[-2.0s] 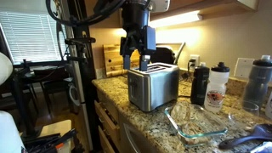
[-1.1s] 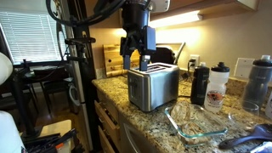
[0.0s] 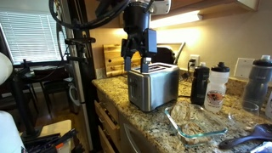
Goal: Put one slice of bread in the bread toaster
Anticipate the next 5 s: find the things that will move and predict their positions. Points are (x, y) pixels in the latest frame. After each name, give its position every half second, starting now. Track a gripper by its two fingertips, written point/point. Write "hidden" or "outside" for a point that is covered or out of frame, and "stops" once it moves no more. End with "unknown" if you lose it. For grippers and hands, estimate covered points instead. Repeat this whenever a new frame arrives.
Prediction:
gripper: (144, 73)/(129, 71) (152, 73)/(135, 72) (161, 74)/(144, 73) (168, 78)/(151, 76) (171, 83)/(154, 79) (173, 86)/(156, 82) (176, 90)/(160, 85) (180, 92)/(163, 87) (183, 94)/(167, 89) (187, 99)/(170, 93) (189, 101)/(173, 95)

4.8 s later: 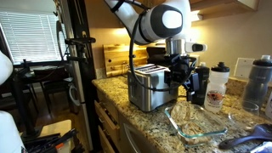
slice of bread: (181, 113) (181, 113) (181, 113) (181, 113) (181, 113) (181, 113) (182, 113) (181, 108) (179, 99) (175, 87) (171, 78)
gripper: (188, 101)/(172, 94) (191, 102)/(174, 96) (191, 106)/(175, 98) (191, 107)/(175, 99) (189, 108)/(177, 102) (186, 108)/(180, 105) (184, 107)/(182, 106) (183, 104)/(181, 103) (181, 92)/(179, 91) (177, 80)/(175, 80) (172, 70)/(170, 70)

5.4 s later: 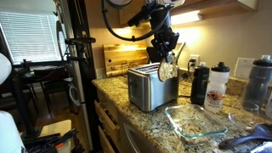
slice of bread: (168, 69) (165, 63) (157, 56) (141, 45) (136, 42) (138, 47) (140, 50) (143, 51) (144, 52) (145, 53) (145, 55)
gripper: (169, 62)/(167, 62) (166, 57)/(164, 57) (165, 52)/(163, 52) (141, 38)/(140, 39) (136, 34)/(135, 35) (139, 39)/(138, 40) (141, 44)/(139, 44) (143, 44)/(142, 45) (145, 46)/(143, 46) (145, 46)/(144, 47) (146, 48)/(144, 49)

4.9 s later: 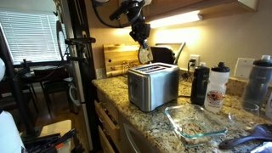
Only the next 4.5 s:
slice of bread: (145, 54) (148, 56) (152, 58) (154, 59) (155, 60) (155, 60) (154, 61) (153, 65) hidden hidden
gripper: (146, 48)/(144, 48) (148, 50)/(146, 51) (153, 52)/(151, 52) (155, 54)/(154, 55) (156, 54)/(155, 55) (157, 55)/(155, 55) (156, 56)/(154, 56) (155, 56)/(153, 56) stops

